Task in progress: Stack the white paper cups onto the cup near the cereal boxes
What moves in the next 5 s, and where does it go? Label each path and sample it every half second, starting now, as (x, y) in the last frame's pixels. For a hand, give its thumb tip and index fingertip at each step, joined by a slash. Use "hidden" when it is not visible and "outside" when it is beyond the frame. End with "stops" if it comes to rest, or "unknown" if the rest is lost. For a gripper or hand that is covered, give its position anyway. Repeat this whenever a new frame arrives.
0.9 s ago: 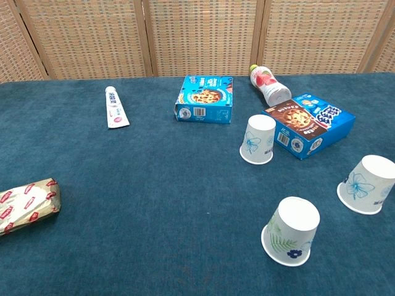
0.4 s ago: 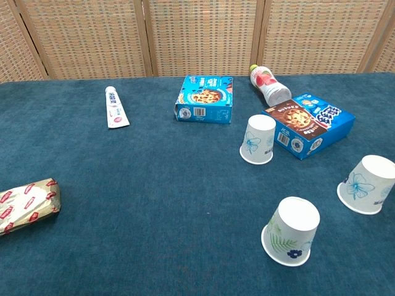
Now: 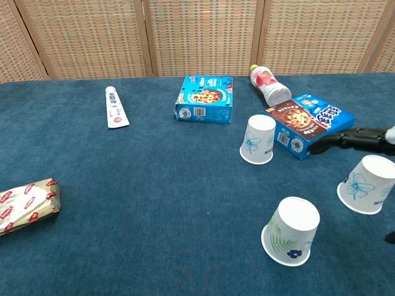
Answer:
white paper cup with green leaf print: (290, 232) (290, 232) (290, 232) (281, 181) (279, 114) (287, 89) (278, 100) (275, 103) (266, 118) (259, 132) (257, 135)
five-fingered robot hand: (386, 239)/(308, 150) (333, 254)/(270, 187) (309, 244)/(272, 203) (298, 192)/(268, 155) (292, 121)/(272, 90) (294, 91)/(283, 64) (285, 102)/(273, 76) (281, 104)/(270, 79) (279, 112)/(259, 79) (286, 117)/(260, 69) (350, 158)/(302, 103)

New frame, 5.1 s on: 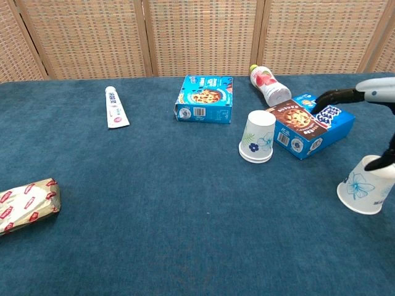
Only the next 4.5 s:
white paper cup with blue flower print: (367, 185) (367, 185) (366, 183) (352, 162) (320, 117) (283, 101) (268, 97) (268, 103) (259, 127) (258, 132)
five-fingered robot hand: (365, 168)/(312, 113) (388, 190)/(338, 141) (380, 190)/(348, 157) (360, 166)/(341, 142) (328, 120)/(311, 95) (289, 103)/(275, 80) (271, 99)/(258, 77) (270, 104)/(258, 83) (274, 108)/(249, 74) (280, 111)/(249, 67)

